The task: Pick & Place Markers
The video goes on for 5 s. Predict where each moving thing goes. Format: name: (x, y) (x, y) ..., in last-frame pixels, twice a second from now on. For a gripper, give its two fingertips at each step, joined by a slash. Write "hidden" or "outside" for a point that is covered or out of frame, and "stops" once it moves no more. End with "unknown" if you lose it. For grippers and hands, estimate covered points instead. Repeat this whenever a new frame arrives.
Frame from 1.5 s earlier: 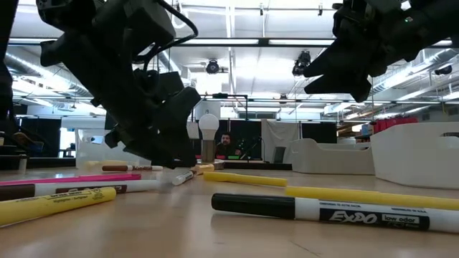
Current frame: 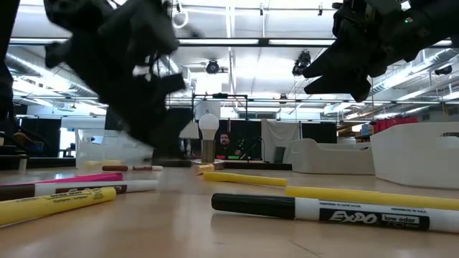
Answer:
robot's left gripper: (180, 157)/(183, 158) (239, 47)/(241, 44) (251, 6)/(253, 1) (248, 5)/outside (186, 20)/(201, 18) (199, 83)/(210, 79) (201, 86)/(212, 82) (201, 86)/(212, 82) (193, 95)/(204, 92) (178, 136)/(195, 134) (188, 160)/(207, 159)
robot's right gripper: (303, 75)/(305, 90) (266, 70)/(264, 82) (199, 2)/(204, 23) (202, 42)/(202, 44) (287, 89)/(288, 90) (331, 139)/(332, 139) (347, 164)/(347, 163) (341, 146)/(342, 141) (295, 62)/(297, 65) (290, 48)/(289, 51) (288, 50)/(288, 53)

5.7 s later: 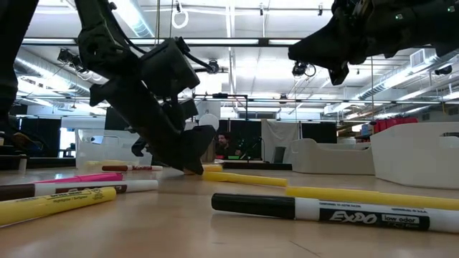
orange highlighter: (203, 169) (222, 128) (239, 85) (245, 68) (245, 67) (259, 67) (334, 77) (415, 117) (443, 140) hidden hidden
robot's left gripper: (189, 174)/(198, 175) (202, 130)/(207, 131) (228, 79)/(232, 77) (229, 78)/(234, 75) (229, 77)/(234, 74) (228, 82)/(235, 78) (226, 86)/(236, 80) (226, 88)/(237, 82) (228, 89)/(239, 82) (227, 91)/(238, 84) (223, 93)/(233, 87)
robot's right gripper: (289, 52)/(288, 55) (289, 83)/(289, 86) (261, 57)/(260, 77) (249, 57)/(251, 76) (250, 48)/(250, 65) (254, 42)/(254, 48) (334, 52)/(335, 55) (410, 100)/(413, 102) (420, 135)/(423, 137) (400, 142)/(406, 144) (358, 71)/(361, 79)

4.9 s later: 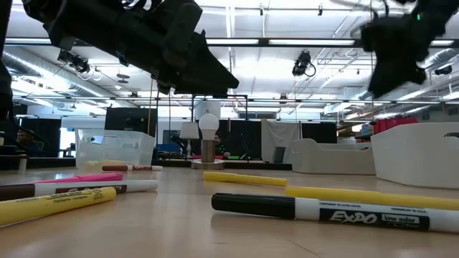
brown-capped Expo marker: (132, 168) (132, 168) (132, 168) (132, 168) (132, 168) (133, 169) (145, 169) (179, 158) (216, 132) (225, 122) hidden
robot's left gripper: (227, 92)/(237, 85) (157, 120)/(167, 114) (93, 155)/(108, 158) (105, 169)/(121, 169) (114, 163)/(126, 163) (115, 170)/(121, 171) (117, 172)/(119, 173) (145, 164)/(146, 165) (184, 123)/(185, 122) (188, 117)/(189, 116) (194, 111)/(197, 107)
robot's right gripper: (370, 93)/(375, 100) outside/(315, 11) (301, 33)/(298, 47) (298, 25)/(295, 40) (298, 25)/(295, 40) (298, 26)/(295, 41) (298, 26)/(295, 41) (287, 78)/(286, 88) (237, 109)/(234, 111) (229, 121)/(228, 122) (247, 138)/(247, 138)

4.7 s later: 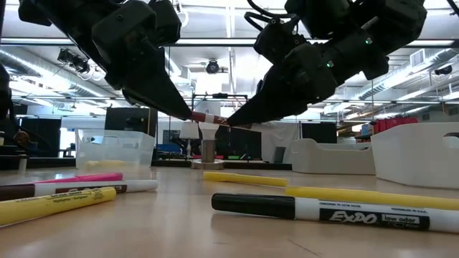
white plastic bin: (426, 155) (423, 145) (420, 135) (417, 125) (425, 155) (425, 155) (432, 155) (432, 155) (432, 155) (435, 155) (438, 156)
robot's left gripper: (188, 117)/(189, 116) (193, 111)/(199, 106) (194, 109)/(202, 104) (195, 110)/(203, 105) (195, 110)/(203, 105) (195, 110)/(204, 104) (195, 110)/(203, 104) (195, 110)/(203, 105) (195, 110)/(203, 105) (194, 110)/(203, 104) (195, 106)/(205, 99)
robot's right gripper: (229, 122)/(229, 123) (276, 118)/(276, 118) (339, 134)/(338, 134) (337, 159)/(336, 158) (331, 135)/(328, 128) (350, 132)/(348, 133) (430, 147)/(428, 147) (446, 99)/(446, 99) outside outside (420, 83)/(420, 83)

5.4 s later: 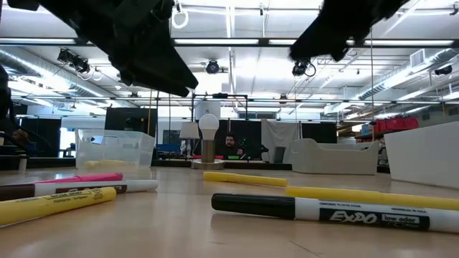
slim yellow highlighter: (245, 179) (244, 179) (243, 179) (239, 172) (233, 148) (232, 144) (232, 143) (154, 113) (114, 124) (118, 143) (108, 160)
robot's left gripper: (188, 94)/(196, 86) (150, 99)/(156, 91) (157, 86)/(166, 81) (191, 102)/(189, 104) (210, 133)/(209, 141) (208, 149)/(207, 154) (207, 153)/(207, 155) (135, 112)/(137, 114) (89, 115)/(91, 117) (105, 130)/(109, 132) (111, 117)/(120, 121)
robot's right gripper: (292, 53)/(291, 57) (270, 162)/(269, 158) (275, 200)/(274, 196) (266, 166)/(266, 166) (260, 151)/(260, 151) (259, 147)/(259, 147) (260, 148)/(260, 147) (269, 151)/(272, 148) (263, 145)/(266, 143) (264, 146)/(266, 144) (265, 149)/(267, 148)

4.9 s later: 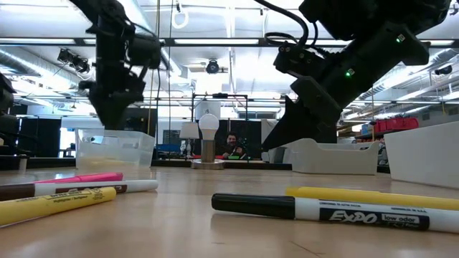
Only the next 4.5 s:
black Expo marker: (341, 212) (341, 212) (341, 212) (341, 212) (341, 212) (335, 174) (320, 80) (326, 82) (338, 108) (328, 143)
robot's left gripper: (105, 124)/(113, 128) (146, 88)/(153, 85) (173, 47)/(170, 34) (196, 57)/(200, 43) (175, 13)/outside (182, 17)/outside (180, 16)/outside (180, 19)/outside (186, 49)/(187, 35) (188, 52)/(190, 36)
robot's right gripper: (264, 146)/(267, 145) (286, 80)/(281, 87) (338, 36)/(320, 55) outside (415, 165)/(360, 163) (404, 252)/(377, 236) (369, 135)/(364, 136) (316, 28)/(316, 29) (355, 99)/(354, 98) (337, 136)/(336, 135)

